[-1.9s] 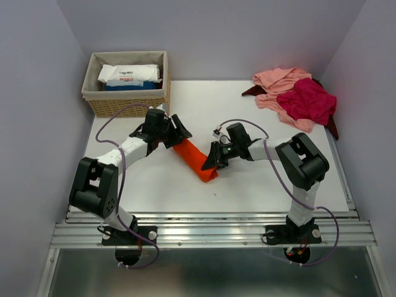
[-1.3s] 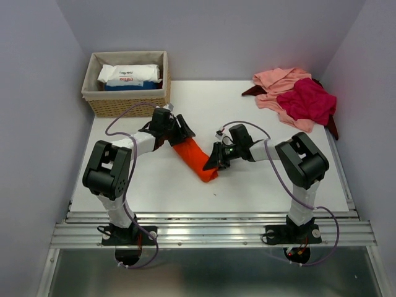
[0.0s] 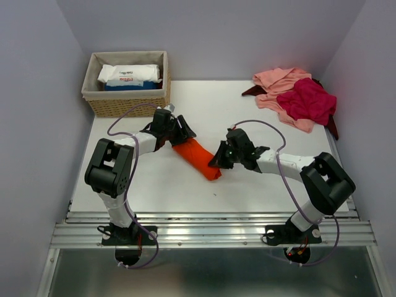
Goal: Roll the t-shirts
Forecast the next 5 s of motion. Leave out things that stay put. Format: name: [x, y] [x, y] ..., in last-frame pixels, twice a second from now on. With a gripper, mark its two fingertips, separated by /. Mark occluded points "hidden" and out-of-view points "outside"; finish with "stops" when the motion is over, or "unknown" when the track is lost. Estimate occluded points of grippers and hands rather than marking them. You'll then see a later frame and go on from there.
robot's left gripper: [187, 140]/[196, 135] [186, 141]/[195, 136] [174, 150]/[184, 145] [174, 147]/[184, 142] [179, 154]/[189, 149] [174, 156]/[184, 152] [181, 151]/[190, 146] [180, 158]/[189, 154] [162, 120]/[175, 115] [149, 87]/[164, 83] [159, 85]/[172, 83]
robot's right gripper: [208, 166]/[208, 166] [212, 173]/[212, 173] [216, 167]/[216, 167] [218, 160]/[218, 160] [201, 161]/[201, 161] [202, 154]/[202, 154] [207, 154]/[207, 154] [209, 157]/[209, 157] [217, 135]/[231, 137] [219, 137]/[237, 138] [219, 140]/[237, 141]

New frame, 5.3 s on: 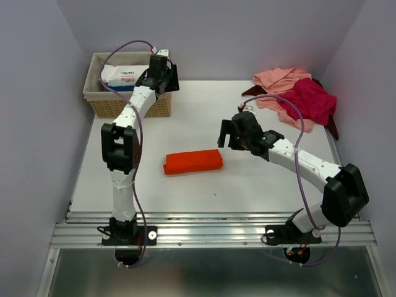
rolled orange t-shirt: [193, 162] [193, 162] [193, 162] [193, 162] [193, 162] [193, 162] [193, 162] [193, 162] [192, 161] [193, 158] [195, 140]
lined wicker basket: [129, 85] [162, 96] [177, 102] stops
robot's left gripper: [167, 87]/[179, 86] [203, 101]/[214, 101] [208, 84]/[221, 84] [152, 106]/[166, 102] [150, 156]/[162, 148] [161, 173]/[172, 161] [162, 175]/[172, 163] [167, 170]/[174, 160] [167, 165]/[169, 163] [168, 162]/[170, 160] [168, 143]/[171, 141]
robot's right gripper: [219, 141]/[237, 143] [222, 145]/[240, 148] [224, 154]/[241, 159] [214, 161]/[228, 170] [211, 158]/[220, 168] [216, 163]/[217, 164] [215, 163]/[216, 164] [215, 163]/[216, 164] [212, 158]/[219, 166] [215, 159]/[215, 159] [221, 144]/[221, 144]

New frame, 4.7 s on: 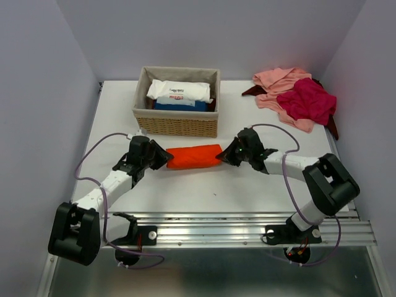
rolled orange t-shirt: [194, 157] [195, 128] [179, 87] [179, 93] [178, 99] [178, 103] stops
robot's left gripper: [169, 158]/[171, 156] [166, 126]/[169, 124] [150, 81]/[153, 79] [154, 94]/[156, 92] [155, 101]/[158, 100] [155, 103]/[158, 102] [146, 103]/[155, 100] [154, 87]/[155, 87] [168, 97]/[168, 97] [166, 95]/[166, 95] [165, 86]/[165, 86]
robot's right gripper: [218, 157]/[218, 157] [222, 132]/[222, 132] [206, 95]/[206, 95] [200, 105]/[200, 105] [202, 106]/[202, 106] [203, 108]/[203, 108] [201, 106]/[216, 108] [206, 86]/[206, 86] [197, 102]/[197, 102] [199, 102]/[199, 102] [195, 95]/[195, 95]

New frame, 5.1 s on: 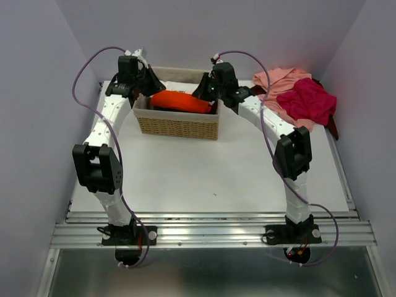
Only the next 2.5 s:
robot's left gripper: [165, 88]/[165, 88] [166, 100]/[166, 100] [164, 107]/[164, 107] [163, 96]/[163, 96] [154, 90]/[156, 89] [138, 108]/[148, 108]
robot's right gripper: [191, 95]/[191, 95] [185, 104]/[185, 104] [186, 111]/[186, 111] [189, 100]/[195, 100] [227, 88]/[250, 92] [268, 125]/[291, 133]

